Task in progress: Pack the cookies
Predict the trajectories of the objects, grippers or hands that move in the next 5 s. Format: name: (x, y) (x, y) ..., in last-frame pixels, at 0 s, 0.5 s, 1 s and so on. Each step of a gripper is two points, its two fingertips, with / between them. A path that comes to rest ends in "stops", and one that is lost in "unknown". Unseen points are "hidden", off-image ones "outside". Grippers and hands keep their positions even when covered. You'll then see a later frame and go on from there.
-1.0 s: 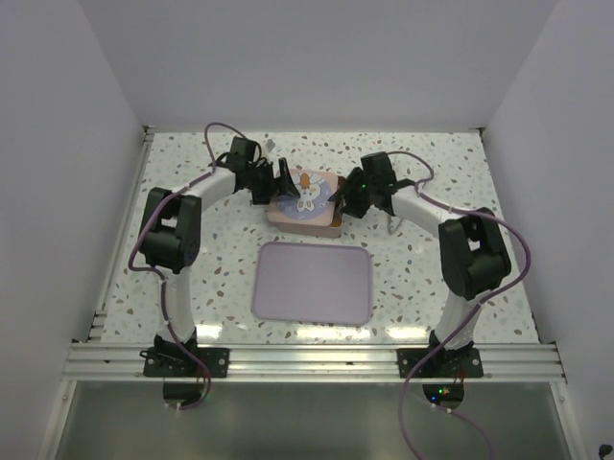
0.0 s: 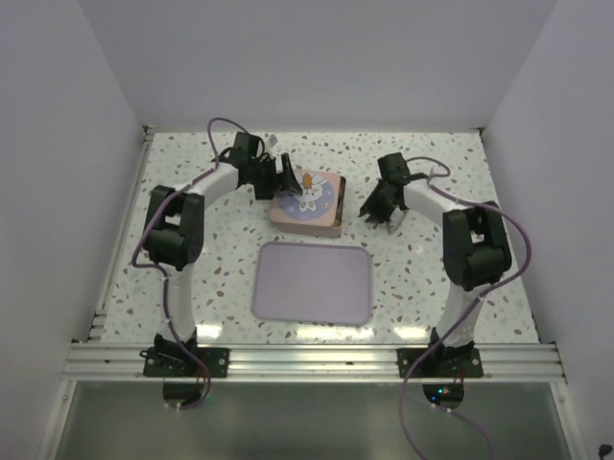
robot's left gripper: (281, 198)/(302, 191) (282, 195)/(304, 188) (283, 194)/(307, 186) (285, 193)/(309, 185) (287, 189)/(313, 180) (291, 193)/(314, 183) (288, 193)/(312, 184) (281, 192)/(309, 186) (280, 194)/(308, 189) stops
robot's right gripper: (361, 216)/(366, 220) (342, 220)/(347, 223) (340, 218)/(344, 222) (340, 218)/(344, 221) (340, 218)/(344, 222) (341, 218)/(346, 222) (343, 212)/(347, 216) (339, 207)/(343, 211) (339, 205)/(343, 209) (345, 199)/(349, 203) (335, 211)/(335, 211)

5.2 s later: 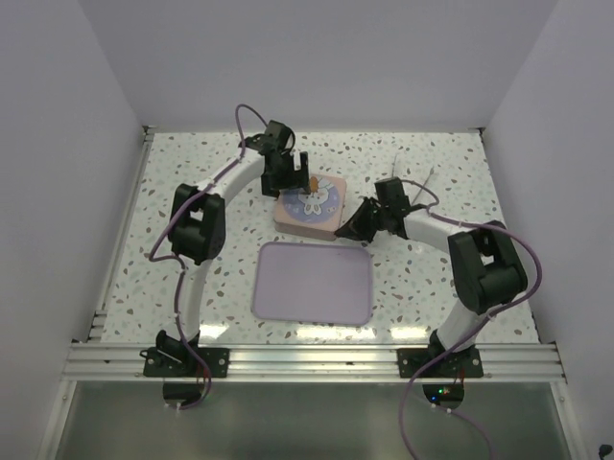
robot's left gripper: (282, 198)/(310, 193) (280, 200)/(308, 195) (242, 178)/(270, 170) (197, 198)/(230, 190) (168, 216)/(202, 206) (181, 222)/(213, 216) (183, 214)/(215, 211) (182, 232)/(215, 231) (181, 225)/(213, 223) stops
robot's right gripper: (337, 233)/(337, 233) (335, 214)/(335, 214) (346, 194)/(366, 203) (372, 215)/(398, 218) (372, 231)/(401, 237) (383, 234)/(413, 238) (386, 236)/(417, 240) (384, 221)/(417, 224) (396, 229)/(429, 231) (407, 218)/(439, 222) (404, 214)/(435, 217)

